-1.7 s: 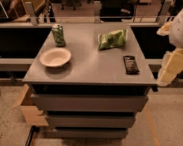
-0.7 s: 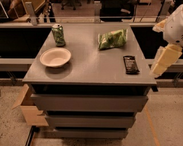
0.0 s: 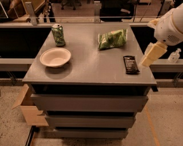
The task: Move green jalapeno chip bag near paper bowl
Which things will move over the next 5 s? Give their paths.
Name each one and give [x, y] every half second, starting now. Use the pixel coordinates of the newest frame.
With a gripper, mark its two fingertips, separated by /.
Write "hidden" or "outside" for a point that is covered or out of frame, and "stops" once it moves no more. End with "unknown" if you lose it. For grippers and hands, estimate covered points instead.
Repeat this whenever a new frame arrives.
green jalapeno chip bag: [112, 40] [112, 40] [112, 40] [112, 40] [112, 40] [112, 40] [112, 40] [112, 40] [112, 40] [112, 38] [111, 33]
robot gripper: [142, 66]/[148, 25] [139, 62]/[147, 22] [133, 58]/[142, 23] [126, 54]/[135, 25] [120, 50]/[128, 27] [118, 48]/[125, 28] [116, 46]/[122, 30] [114, 46]/[119, 30] [114, 44]/[118, 32] [115, 40]/[117, 32] [116, 33]/[117, 27]

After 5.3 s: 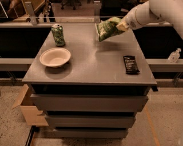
green jalapeno chip bag: [110, 29] [106, 22] [104, 23] [100, 27] [97, 36] [95, 43] [92, 50] [89, 52] [85, 55] [82, 56] [81, 56]
white paper bowl: [55, 58] [55, 58] [55, 58] [55, 58] [55, 58] [55, 58] [55, 58] [54, 58] [53, 58] stops
robot gripper: [116, 27]/[117, 24] [113, 21]/[114, 18] [112, 22]/[113, 18] [108, 26]/[110, 22] [106, 34]/[107, 31] [103, 41]/[104, 37] [100, 47]/[102, 43] [96, 49]/[97, 46] [92, 51]/[93, 48] [89, 53]/[90, 49] [88, 53]/[90, 50]

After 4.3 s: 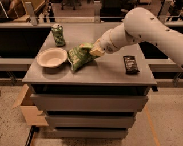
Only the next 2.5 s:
robot gripper: [89, 53]/[90, 49] [88, 53]/[90, 50] [88, 53]/[89, 50] [86, 56]/[88, 48] [85, 65]/[89, 43] [90, 67]/[100, 38]

